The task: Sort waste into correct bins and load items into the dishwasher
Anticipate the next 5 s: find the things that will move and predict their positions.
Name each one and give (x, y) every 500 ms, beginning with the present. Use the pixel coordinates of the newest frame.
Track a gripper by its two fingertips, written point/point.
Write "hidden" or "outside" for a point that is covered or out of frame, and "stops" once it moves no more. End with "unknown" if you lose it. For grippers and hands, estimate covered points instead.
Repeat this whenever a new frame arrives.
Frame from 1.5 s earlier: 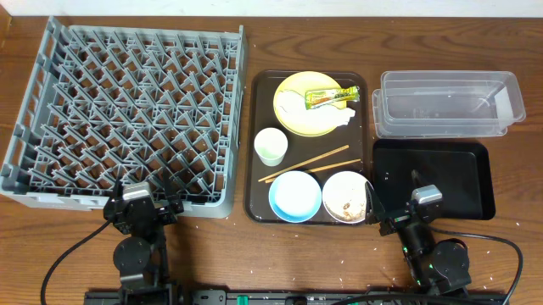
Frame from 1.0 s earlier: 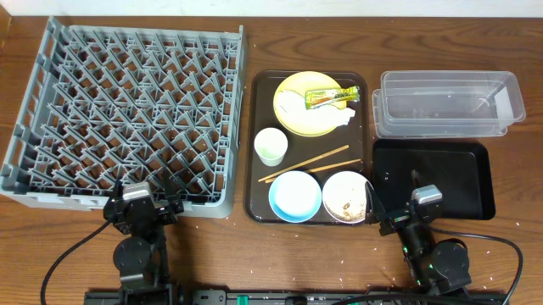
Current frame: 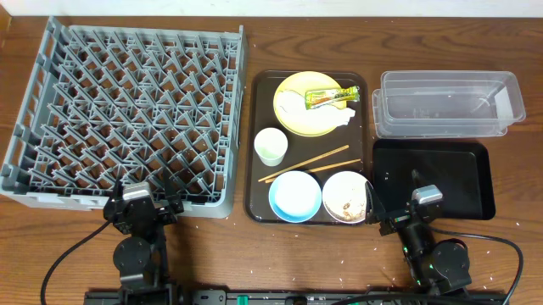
yellow-green snack wrapper: (332, 97) (332, 97) (332, 97) (332, 97) (332, 97) (331, 97) (326, 101) (322, 104) (324, 100) (364, 76) (435, 90)
robot's right gripper: (368, 183)/(411, 172) (370, 180)/(414, 168) (375, 176)/(423, 162) (363, 141)/(413, 119) (321, 89)/(361, 67) (304, 82)/(340, 68) (296, 70)/(328, 70) (310, 87)/(338, 101) (325, 99)/(325, 99) (383, 43)/(383, 43) (447, 82)/(450, 85)

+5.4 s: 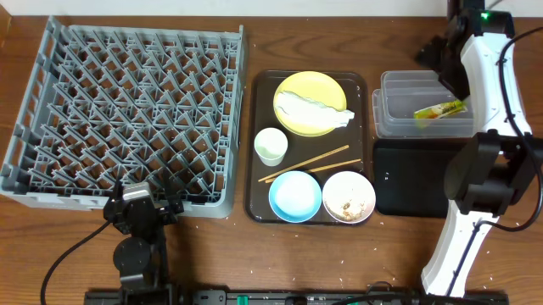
white paper napkin: (313, 111) (313, 111) (313, 112) (311, 116) (329, 95) (414, 95) (432, 105) (432, 112) (426, 115) stops
robot's right gripper: (424, 65)/(455, 91) (305, 79)/(340, 65) (289, 103)/(306, 87) (301, 109)/(301, 109) (331, 74)/(331, 74) (438, 83)/(438, 83) (462, 98)/(462, 98) (463, 92)/(464, 109) (406, 76)/(427, 87) (337, 132)/(356, 133) (326, 171)/(341, 172)

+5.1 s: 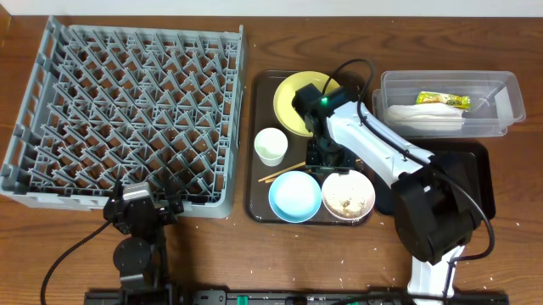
pinkish-white bowl: (348, 195) (352, 189) (355, 178) (355, 165) (380, 153) (401, 155) (409, 165) (422, 154) (431, 150) (434, 151) (436, 153)
rice and food scraps: (349, 200) (353, 193) (357, 181) (358, 169) (383, 158) (405, 162) (415, 175) (421, 181) stops
robot's right gripper: (324, 173)/(339, 174) (330, 184)/(330, 184) (329, 184)/(329, 184) (328, 168)/(328, 168) (366, 146)/(366, 146) (399, 143)/(399, 143) (412, 156)/(412, 156) (433, 150)/(433, 150) (444, 144)/(444, 144) (452, 147)/(452, 147) (453, 147)/(453, 147)

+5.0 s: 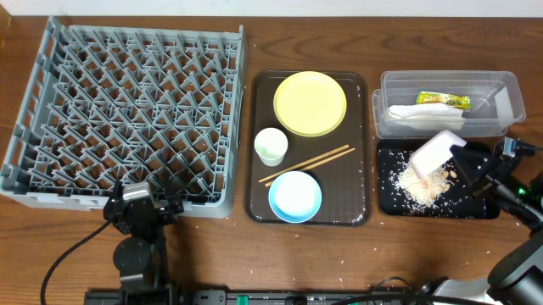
pinkish-white bowl: (436, 153) (436, 154) (435, 155) (424, 155) (410, 155) (393, 159) (362, 177) (349, 185) stops
robot's right gripper: (453, 147)/(453, 147) (453, 148)/(453, 148) (452, 149)/(452, 149) (440, 157)/(440, 157) (416, 144)/(416, 144) (374, 157)/(374, 157) (334, 183)/(334, 183) (328, 189)/(328, 189) (315, 187)/(340, 181) (290, 130)/(313, 126) (294, 139)/(315, 137)

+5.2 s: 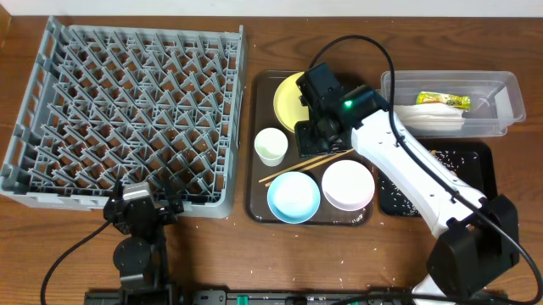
white cup: (271, 147) (271, 147) (271, 147) (270, 145) (271, 145) (279, 139) (304, 110) (301, 107) (294, 101) (283, 94) (263, 110)
robot's left gripper: (120, 181)/(163, 173) (120, 182)/(163, 173) (120, 181)/(163, 173) (120, 181)/(163, 173) (120, 181)/(163, 173) (120, 181)/(163, 173) (121, 181)/(163, 173) (136, 173)/(174, 164) (171, 108)/(200, 103) (217, 122)/(215, 97) (232, 138)/(229, 118)
robot's right gripper: (300, 148)/(320, 146) (285, 125)/(305, 124) (274, 121)/(292, 122) (277, 136)/(292, 137) (285, 141)/(286, 141) (287, 145)/(287, 145) (319, 108)/(319, 108) (314, 105)/(314, 105) (307, 99)/(307, 99) (296, 89)/(296, 89) (257, 110)/(257, 110)

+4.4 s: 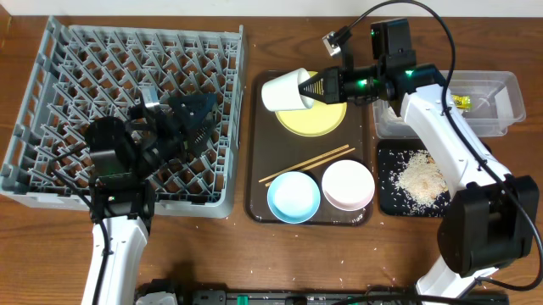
white cup: (287, 91) (267, 107) (247, 124) (238, 128) (234, 127) (236, 130) (235, 127) (220, 114) (191, 113) (181, 125) (190, 153)
robot's left gripper: (213, 118)/(213, 96) (229, 135)/(227, 113) (235, 144)/(233, 128) (235, 144)/(233, 129) (235, 144)/(233, 129) (235, 144)/(234, 131) (234, 139)/(233, 129) (212, 119)/(213, 110) (181, 126)/(189, 109) (169, 149)/(192, 134) (178, 169)/(203, 157)
robot's right gripper: (299, 89)/(299, 89) (264, 103)/(264, 103) (243, 120)/(243, 120) (237, 125)/(237, 125) (234, 118)/(234, 118) (239, 129)/(239, 129) (238, 130)/(238, 128) (269, 107)/(280, 107) (282, 115)/(305, 114) (295, 116)/(325, 114) (303, 97)/(339, 91)

